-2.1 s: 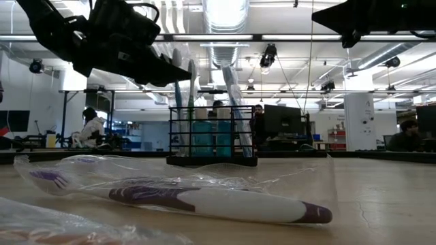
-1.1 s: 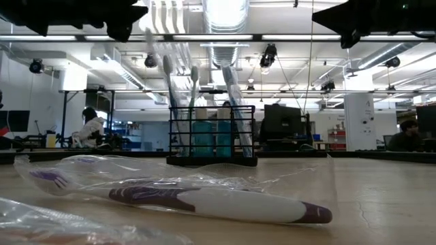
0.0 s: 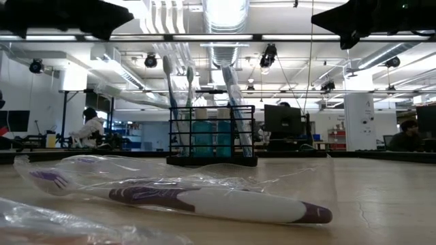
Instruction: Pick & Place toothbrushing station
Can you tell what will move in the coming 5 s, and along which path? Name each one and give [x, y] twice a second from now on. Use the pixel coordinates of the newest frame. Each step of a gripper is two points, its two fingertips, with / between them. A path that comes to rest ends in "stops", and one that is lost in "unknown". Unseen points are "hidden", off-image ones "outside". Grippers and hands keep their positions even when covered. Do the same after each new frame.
wrapped light blue toothbrush: [142, 99] [142, 99] [142, 99] [142, 99] [142, 99] [142, 99] [143, 96] [148, 93] [158, 85] [167, 82] [175, 86]
robot's left gripper: [131, 12]/[127, 9] [121, 62]/[114, 54] [118, 83]/[109, 75] [117, 93]/[109, 87] [118, 94]/[112, 90] [119, 95]/[115, 93] [118, 95]/[117, 95] [127, 70]/[127, 70] [142, 58]/[142, 58] [153, 50]/[153, 50] [169, 52]/[169, 52]

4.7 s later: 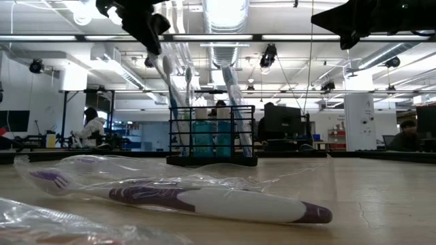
wrapped light blue toothbrush: [170, 83] [178, 88] [181, 105] [181, 108] [176, 116] stops
robot's left gripper: [159, 52]/[159, 52] [174, 57]/[174, 57] [181, 72]/[181, 72] [182, 75]/[181, 75] [188, 70]/[178, 67] [180, 24]/[168, 17] outside [118, 31]/[118, 31] [115, 72]/[115, 72] stops
robot's right gripper: [310, 19]/[310, 19] [310, 19]/[310, 19] [310, 19]/[310, 19] [310, 19]/[310, 20] [310, 20]/[310, 20] [310, 20]/[310, 20] [310, 21]/[310, 21] [310, 23]/[310, 23] [311, 29]/[311, 29] [273, 26]/[273, 26] [200, 53]/[200, 53]

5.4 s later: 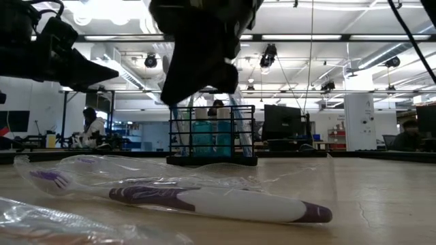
wrapped purple toothbrush: [163, 176] [163, 176] [160, 177] [165, 177] hidden hidden hidden [341, 3] [346, 10] [349, 20] [349, 24]
robot's right gripper: [166, 98]/[167, 99] [101, 126]/[127, 144] [119, 184]/[144, 186] [135, 189]/[142, 188] [135, 66]/[136, 66] outside outside outside outside [355, 3]/[354, 4] [354, 9]/[354, 9]

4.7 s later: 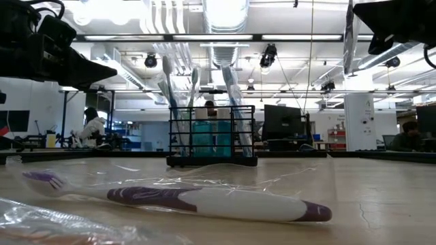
wrapped purple toothbrush: [350, 23] [349, 26] [346, 18] [315, 3] [258, 4] [239, 24] [234, 58] [230, 90] [231, 103] [230, 106] [231, 107]
robot's right gripper: [354, 8]/[354, 8] [353, 13]/[353, 13] outside outside outside [239, 10]/[239, 10] [233, 47]/[233, 47] [230, 72]/[230, 72] [230, 88]/[230, 88] [227, 100]/[227, 100] [229, 92]/[229, 92]

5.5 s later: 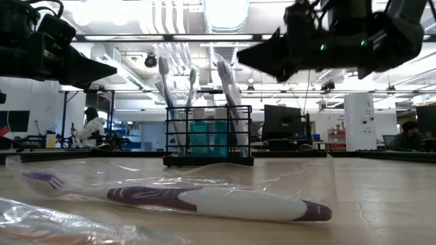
wrapped purple and white toothbrush: [178, 196] [178, 196] [178, 196] [178, 196] [178, 196] [180, 195] [183, 184] [216, 105] [281, 0] [325, 2] [344, 8]
robot's right gripper: [235, 57]/[236, 63] [235, 27]/[234, 31] [242, 31]/[242, 32] [171, 43]/[177, 64] [87, 133]/[129, 151] [133, 210]/[164, 204] [176, 237]/[178, 235] [180, 78]/[180, 78] outside outside outside

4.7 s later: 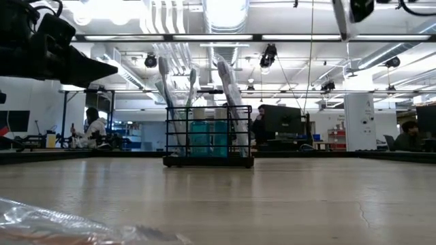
wrapped purple and white toothbrush: [339, 4] [348, 10] [364, 15] [364, 13] [344, 2] [299, 5] [253, 8] [241, 42] [229, 75] [228, 83] [227, 92]
robot's right gripper: outside outside [360, 5]/[360, 5] [366, 2]/[366, 2] outside outside outside [231, 35]/[231, 35] [224, 66]/[224, 66] [224, 80]/[224, 80] [225, 91]/[225, 91]

